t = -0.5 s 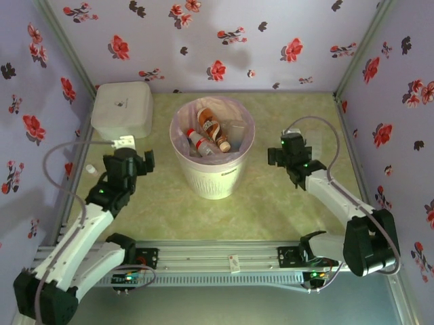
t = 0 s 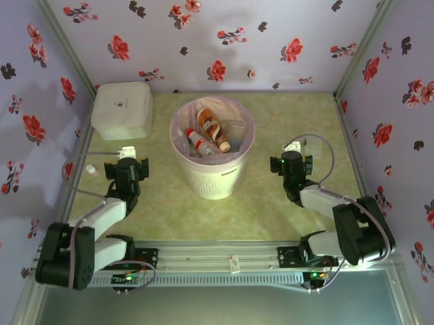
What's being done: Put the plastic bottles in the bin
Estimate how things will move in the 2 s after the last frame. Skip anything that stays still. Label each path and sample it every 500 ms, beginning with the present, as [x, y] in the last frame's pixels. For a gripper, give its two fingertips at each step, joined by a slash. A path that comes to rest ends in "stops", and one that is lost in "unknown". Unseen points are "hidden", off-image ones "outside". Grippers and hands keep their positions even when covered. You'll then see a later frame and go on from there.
robot's left gripper: [113, 162]/[139, 159] [114, 156]/[138, 153] [118, 153]/[142, 151] stops
robot's right gripper: [279, 157]/[303, 156] [284, 150]/[308, 152] [293, 151]/[316, 155] [292, 149]/[315, 153] [292, 148]/[314, 152]

